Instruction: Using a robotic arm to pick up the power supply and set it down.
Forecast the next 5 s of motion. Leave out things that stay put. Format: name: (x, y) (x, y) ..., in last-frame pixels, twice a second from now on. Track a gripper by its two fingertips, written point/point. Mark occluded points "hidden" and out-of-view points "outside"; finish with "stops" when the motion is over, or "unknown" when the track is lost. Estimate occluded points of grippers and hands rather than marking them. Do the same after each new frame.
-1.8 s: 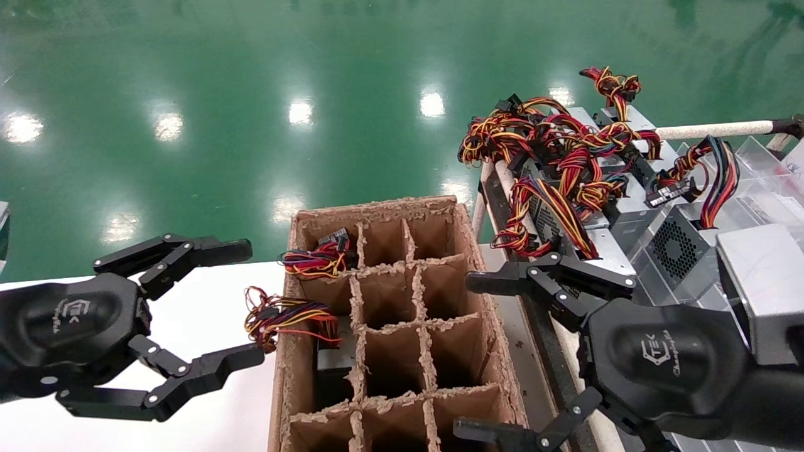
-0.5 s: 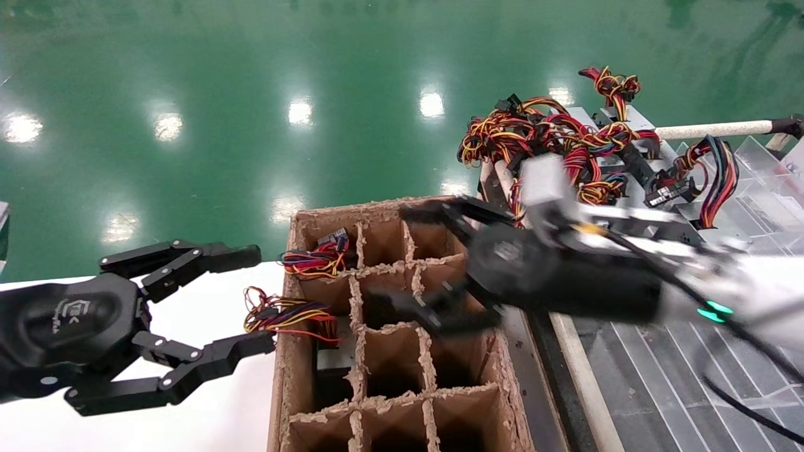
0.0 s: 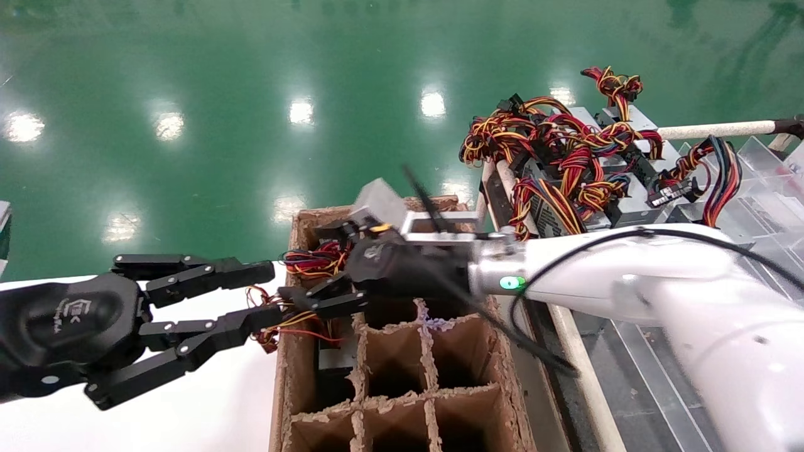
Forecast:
grey power supply with coloured cables: (323, 279) (323, 279) (323, 278) (321, 276) (323, 259) (326, 196) (373, 143) (476, 187) (597, 257) (665, 357) (688, 331)
robot's left gripper: (248, 315)/(242, 273) (250, 299)/(248, 286) stops
robot's right gripper: (310, 268)/(338, 223) (306, 267)/(333, 226) (312, 269)/(332, 238) (319, 260)/(329, 245) (323, 230)/(326, 227) (323, 129)/(325, 126) (350, 5)/outside (480, 51)/(481, 45) (633, 156)/(634, 150) (726, 262)/(727, 257) (777, 237)/(779, 233)

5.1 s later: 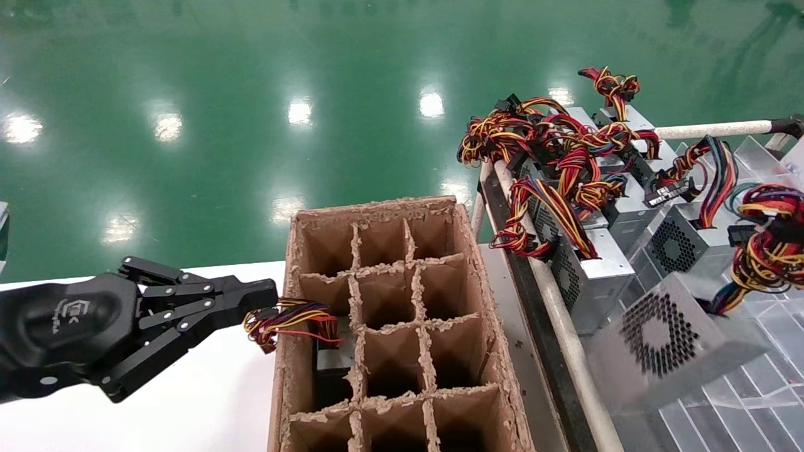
grey power supply with coloured cables: (691, 320) (693, 318) (636, 299) (612, 305) (610, 311) stops
robot's left gripper: (249, 294)/(249, 290) (249, 294)/(249, 290) (249, 294)/(249, 290) (249, 294)/(249, 290) (249, 294)/(249, 290) (249, 294)/(249, 290) (249, 294)/(249, 290) (249, 294)/(249, 290) (250, 297)/(248, 287) (248, 312)/(243, 274) (240, 332)/(232, 262)
robot's right gripper: (786, 227)/(788, 223) (751, 229)/(753, 225) (669, 222)/(670, 218) (621, 221)/(623, 218) (614, 227)/(617, 221) (607, 220)/(619, 197) (573, 236)/(596, 186) (523, 280)/(543, 212) (486, 322)/(501, 242) (468, 362)/(479, 270) (467, 388)/(476, 285)

